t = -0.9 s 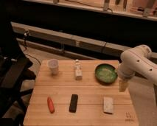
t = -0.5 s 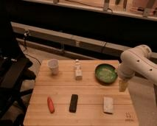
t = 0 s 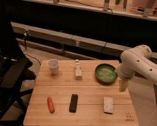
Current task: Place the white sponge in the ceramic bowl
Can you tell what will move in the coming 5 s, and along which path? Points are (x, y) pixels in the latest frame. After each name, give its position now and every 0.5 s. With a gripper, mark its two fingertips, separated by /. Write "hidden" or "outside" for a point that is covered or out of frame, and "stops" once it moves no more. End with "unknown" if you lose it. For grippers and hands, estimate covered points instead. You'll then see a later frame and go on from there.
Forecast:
robot's right gripper: (121, 91)/(116, 73) (121, 91)/(116, 73) (121, 91)/(116, 73) (121, 93)/(115, 75) (121, 94)/(113, 76) (120, 95)/(112, 78) (119, 97)/(111, 80) (119, 99)/(109, 82) (118, 100)/(108, 84) (117, 102)/(106, 86) (116, 103)/(104, 88)

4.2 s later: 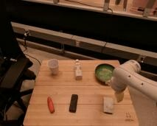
robot's right gripper: (118, 101)/(107, 85) (117, 103)/(105, 87) (116, 104)/(103, 88) (115, 105)/(101, 90) (115, 106)/(101, 92) (115, 107)/(101, 93) (116, 108)/(102, 94) stops

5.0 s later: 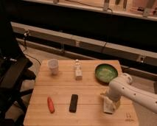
robot's right gripper: (116, 108)/(102, 95) (116, 108)/(102, 95) (116, 108)/(102, 95) (116, 107)/(101, 95) (116, 107)/(101, 95) (115, 107)/(101, 95) (115, 107)/(101, 95) (115, 107)/(101, 95) (115, 106)/(101, 95) (113, 105)/(103, 97) (109, 104)/(107, 102)

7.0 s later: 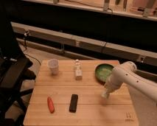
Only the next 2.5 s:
white sponge: (107, 91) (107, 87) (107, 82) (107, 80) (106, 78) (106, 76)
robot's right gripper: (109, 89)/(108, 89) (109, 85)/(108, 84) (109, 81)/(108, 81) (108, 79)/(107, 78) (108, 77)/(107, 77) (108, 75)/(108, 75)

